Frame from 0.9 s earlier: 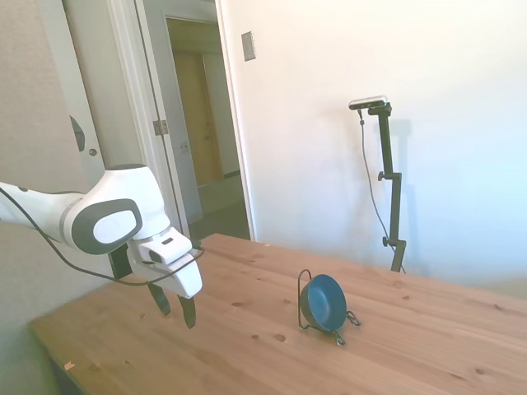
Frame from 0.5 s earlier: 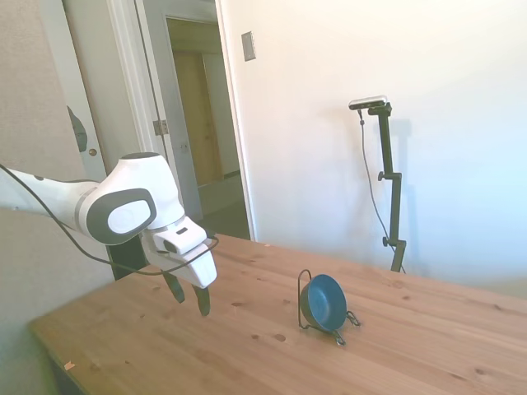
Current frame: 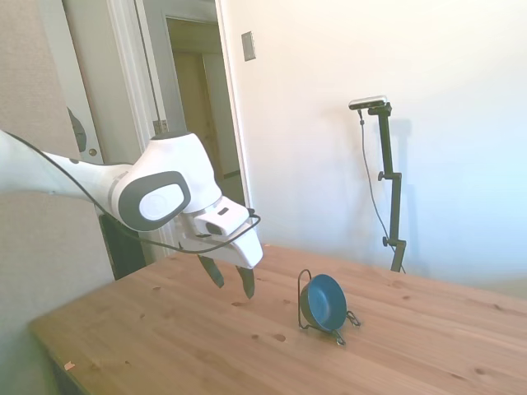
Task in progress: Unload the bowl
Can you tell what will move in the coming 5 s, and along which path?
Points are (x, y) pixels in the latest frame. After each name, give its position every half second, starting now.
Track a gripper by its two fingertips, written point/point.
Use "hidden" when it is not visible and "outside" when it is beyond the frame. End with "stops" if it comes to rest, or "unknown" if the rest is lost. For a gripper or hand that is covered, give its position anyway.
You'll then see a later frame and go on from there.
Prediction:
blue bowl: (323, 303) (323, 303) (323, 303) (323, 303) (323, 303) (323, 303) (323, 303) (323, 303) (326, 302) (316, 297) (298, 290)
gripper: (247, 294)/(220, 284) (278, 292)/(250, 283) (299, 292)/(267, 283) (324, 290)/(289, 282) (320, 295)/(285, 285) (321, 304)/(285, 298) (318, 306)/(282, 300) (309, 303)/(288, 300) (304, 300)/(298, 299) (301, 291)/(301, 291) (272, 285)/(271, 285)

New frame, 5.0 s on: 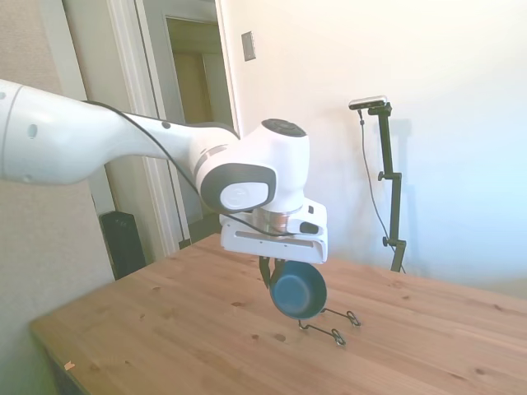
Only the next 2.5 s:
blue bowl: (298, 290) (283, 317) (268, 345) (269, 350) stops
gripper: (272, 285)/(271, 285) (236, 325)/(236, 325) (238, 343)/(238, 343) (246, 339)/(245, 339) (259, 335)/(243, 332) (268, 315)/(240, 309)

